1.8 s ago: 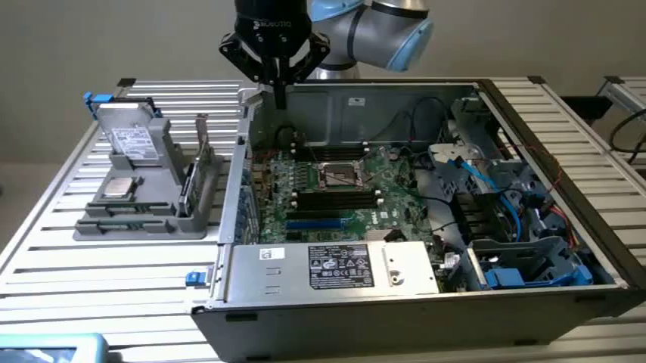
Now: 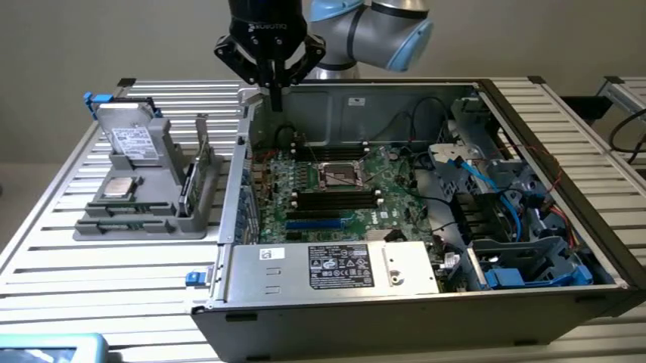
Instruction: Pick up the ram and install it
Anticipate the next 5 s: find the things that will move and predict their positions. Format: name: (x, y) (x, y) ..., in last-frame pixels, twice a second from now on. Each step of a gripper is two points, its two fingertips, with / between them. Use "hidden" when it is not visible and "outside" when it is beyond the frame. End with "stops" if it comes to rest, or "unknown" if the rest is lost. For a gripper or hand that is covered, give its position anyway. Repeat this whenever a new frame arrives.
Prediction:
gripper: (277, 108)/(276, 108) (262, 112)/(261, 112) (245, 114)/(244, 114) (227, 118)/(227, 118) (211, 124)/(211, 124) (195, 130)/(195, 130) (179, 134)/(179, 134) (163, 138)/(163, 138) (148, 142)/(148, 142) (133, 146)/(133, 146) (118, 150)/(118, 150)

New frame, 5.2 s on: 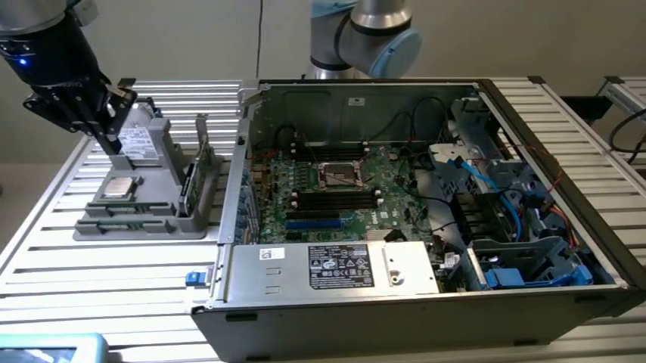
gripper: (112, 151)/(112, 151) (97, 152)/(96, 152) stops

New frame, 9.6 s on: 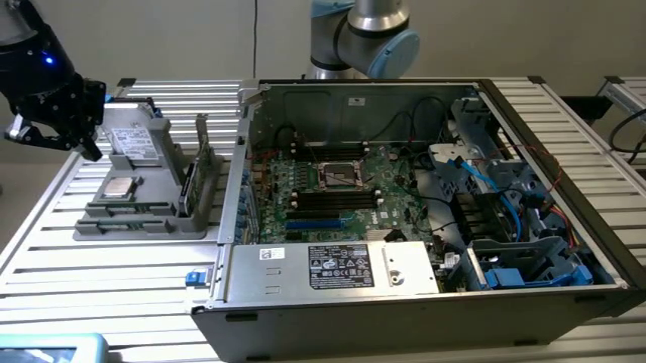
gripper: (94, 158)/(94, 158) (94, 158)/(93, 158) (93, 158)/(93, 159) (93, 159)/(92, 159) (93, 159)/(92, 159) (94, 159)/(91, 164) (98, 158)/(89, 172) (100, 163)/(92, 177) (102, 168)/(95, 182) (104, 173)/(97, 187) (107, 178)/(100, 193)

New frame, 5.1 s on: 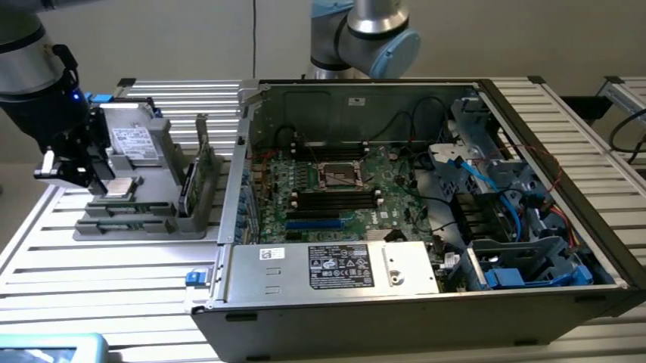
gripper: (107, 179)/(100, 193) (111, 183)/(104, 198) (112, 189)/(105, 203) (115, 193)/(108, 208) (118, 197)/(111, 211) (123, 201)/(117, 215) (125, 205)/(119, 219) (128, 209)/(122, 223) (130, 211)/(125, 226) stops

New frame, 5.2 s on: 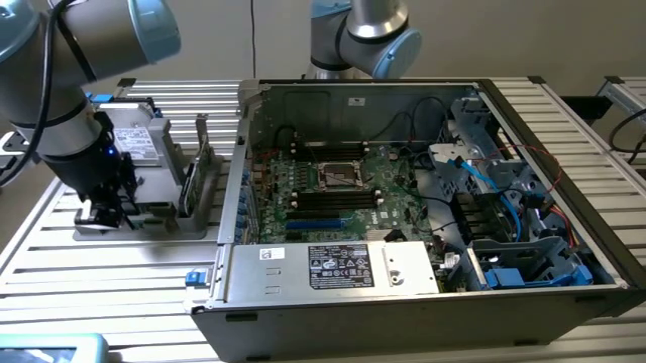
green RAM stick: (122, 226) (122, 226) (122, 226) (122, 226) (122, 226) (122, 226) (121, 225) (118, 219) (112, 209) (105, 200) (98, 190)
gripper: (133, 215)/(127, 229) (134, 217)/(128, 231) (134, 217)/(129, 231) (135, 217)/(129, 231) (135, 217)/(130, 231) (135, 217)/(130, 231) (132, 222)/(131, 225) (127, 216)/(126, 217) (121, 207)/(121, 209) (115, 198)/(114, 199) (108, 188)/(108, 189)

